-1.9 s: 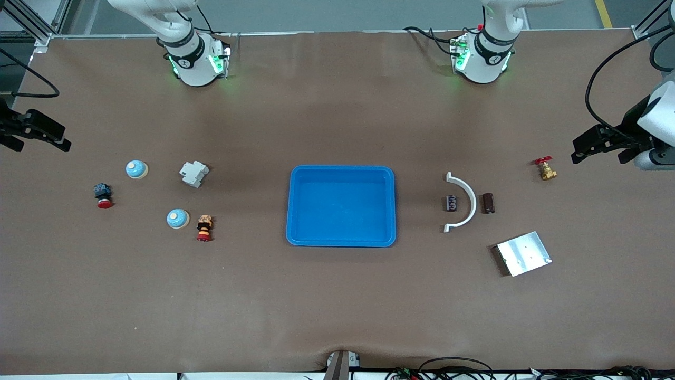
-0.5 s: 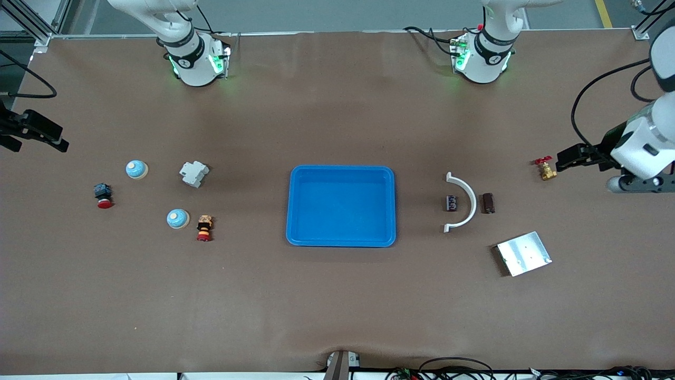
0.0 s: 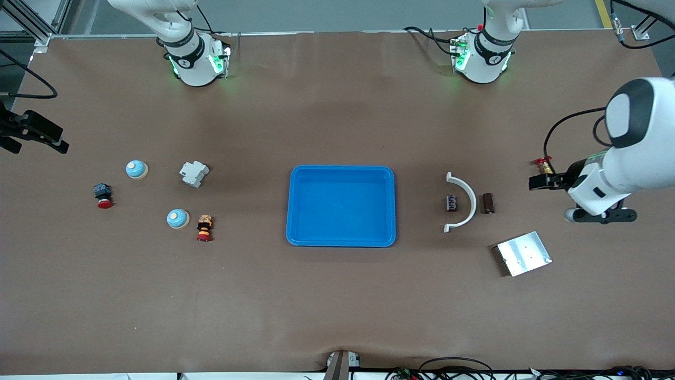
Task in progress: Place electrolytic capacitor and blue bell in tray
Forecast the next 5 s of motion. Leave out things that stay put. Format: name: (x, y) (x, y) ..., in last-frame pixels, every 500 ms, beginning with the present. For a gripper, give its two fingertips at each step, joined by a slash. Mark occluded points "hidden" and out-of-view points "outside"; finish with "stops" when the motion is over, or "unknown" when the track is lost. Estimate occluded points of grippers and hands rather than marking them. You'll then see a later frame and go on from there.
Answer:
brown cylindrical capacitor: (488, 203) (488, 203) (488, 203) (488, 203) (488, 203) (488, 203) (489, 205) (484, 199) (463, 193) (414, 191) (369, 190)
robot's left gripper: (531, 187)/(565, 187) (506, 196)/(537, 196) (487, 195)/(515, 194) (481, 201)/(508, 200) (479, 204)/(505, 203) (484, 206)/(497, 205) (487, 208)/(496, 207) (493, 207)/(503, 205) (457, 197)/(467, 192) (398, 193)/(407, 187) (375, 189)/(383, 184)
robot's right gripper: (22, 150)/(66, 150) (23, 150)/(67, 150) (28, 150)/(71, 149) (51, 158)/(91, 158) (84, 171)/(121, 170) (109, 180)/(143, 180) (129, 184)/(160, 184) (145, 186)/(174, 187) (157, 199)/(184, 200) (160, 211)/(187, 212) (163, 215)/(189, 216)

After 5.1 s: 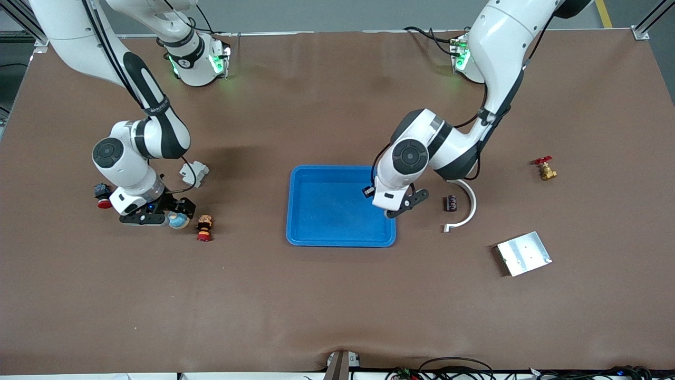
blue bell: (178, 218) (178, 218) (178, 219) (178, 219) (177, 219) (179, 218) (184, 215) (189, 212) (209, 204) (227, 190) (242, 181)
robot's left gripper: (375, 190)/(384, 185) (370, 194)/(378, 189) (369, 193)/(377, 188) (370, 191)/(378, 186) (365, 199)/(384, 185) (392, 213)/(417, 197) (439, 217)/(470, 211) (436, 211)/(465, 209) (442, 201)/(469, 199) (441, 199)/(468, 198) (437, 201)/(463, 201)
robot's right gripper: (163, 216)/(190, 217) (163, 220)/(190, 220) (161, 220)/(188, 220) (162, 221)/(189, 220) (166, 223)/(184, 221) (164, 223)/(183, 220) (166, 221)/(184, 219) (175, 218)/(193, 217) (198, 206)/(216, 207) (221, 189)/(240, 193) (231, 181)/(250, 185)

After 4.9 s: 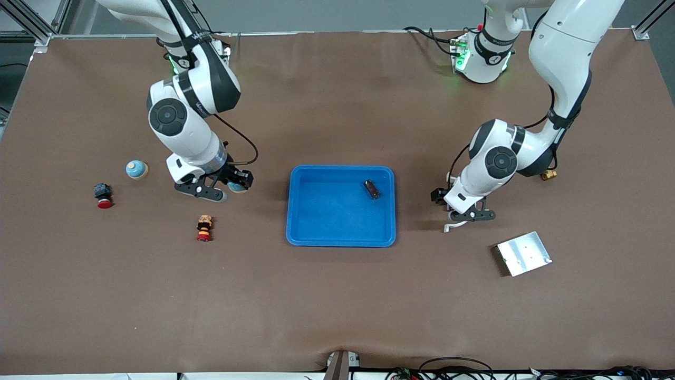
black electrolytic capacitor: hidden hidden hidden (447, 209) (440, 213) (412, 217) (384, 219) (374, 221) stops
blue bell: (237, 183) (259, 177) (272, 180) (292, 183) (307, 187) hidden hidden hidden hidden hidden hidden
robot's left gripper: (438, 201)/(464, 200) (438, 202)/(459, 202) (443, 203)/(453, 203) (446, 209)/(455, 208) (444, 219)/(453, 217) (411, 220)/(419, 215) (378, 218)/(385, 211) (372, 220)/(378, 212) (370, 221)/(376, 213) (367, 227)/(379, 211) (369, 238)/(385, 216)
robot's right gripper: (228, 182)/(247, 186) (249, 176)/(268, 182) (263, 176)/(281, 183) (279, 182)/(297, 189) (293, 188)/(310, 197) (300, 187)/(316, 196) (302, 188)/(317, 197) (306, 187)/(321, 196) (310, 186)/(325, 195) stops

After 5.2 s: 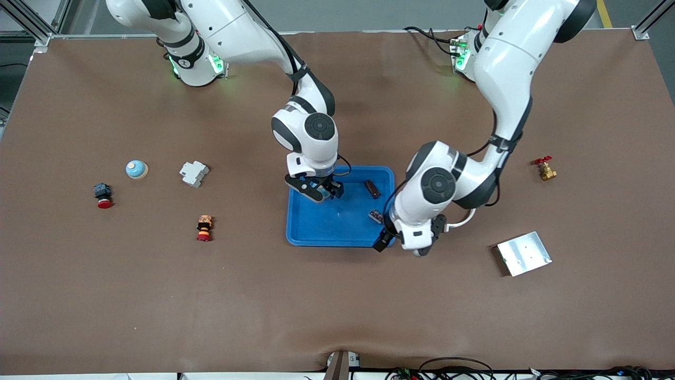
robot's left gripper: (379, 245)/(394, 221) (431, 250)/(450, 226) (498, 240)/(527, 228) (544, 220)/(578, 218) (575, 181)/(616, 179) (603, 172)/(647, 168) (600, 172)/(645, 169) (587, 176)/(631, 175) (595, 178)/(641, 176) (613, 172)/(660, 171) (614, 170)/(660, 168)
robot's right gripper: (310, 183)/(332, 197) (312, 186)/(335, 199) (304, 191)/(330, 202) (276, 195)/(303, 207) (268, 194)/(296, 206) (232, 196)/(262, 206) (185, 184)/(216, 189) (165, 167)/(196, 169) (127, 163)/(158, 161) (106, 159)/(136, 156) (110, 159)/(139, 157)

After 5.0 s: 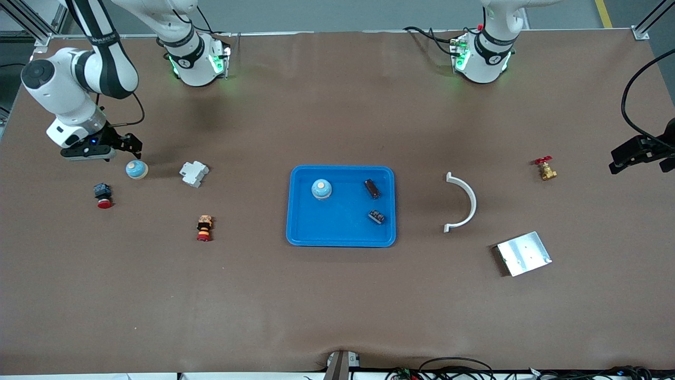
blue bell: (136, 169) (136, 169) (136, 169) (136, 169) (136, 169) (135, 170) (134, 172) (131, 175) (141, 181) (181, 183) (227, 186)
robot's right gripper: (109, 159)/(138, 157) (117, 160)/(144, 159) (119, 167)/(145, 165) (118, 171)/(145, 170) (121, 172)/(144, 170) (124, 173)/(142, 172) (126, 173)/(144, 172) (120, 178)/(138, 175) (128, 182)/(149, 182) (171, 181)/(192, 183) (219, 182)/(240, 188)

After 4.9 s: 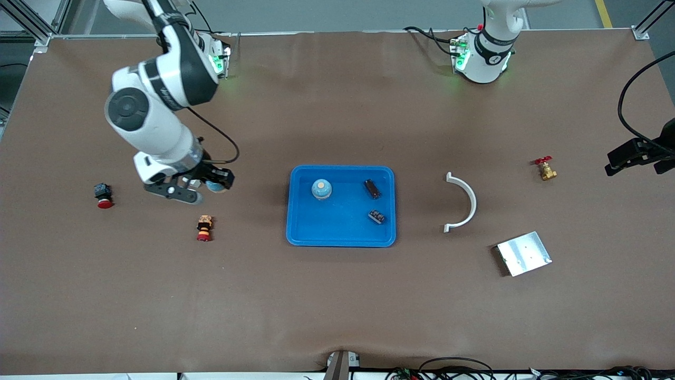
blue bell: (216, 184) (261, 192) (280, 201) (299, 209) (308, 212) (313, 214) (318, 215) stops
robot's right gripper: (207, 181)/(227, 186) (251, 189)/(271, 195) (287, 200)/(305, 207) (294, 206)/(311, 213) (301, 209)/(319, 216) (304, 213)/(321, 220) (307, 214)/(323, 221) (311, 213)/(327, 221) (311, 213)/(328, 221) (306, 211)/(331, 222) (305, 213)/(330, 225)

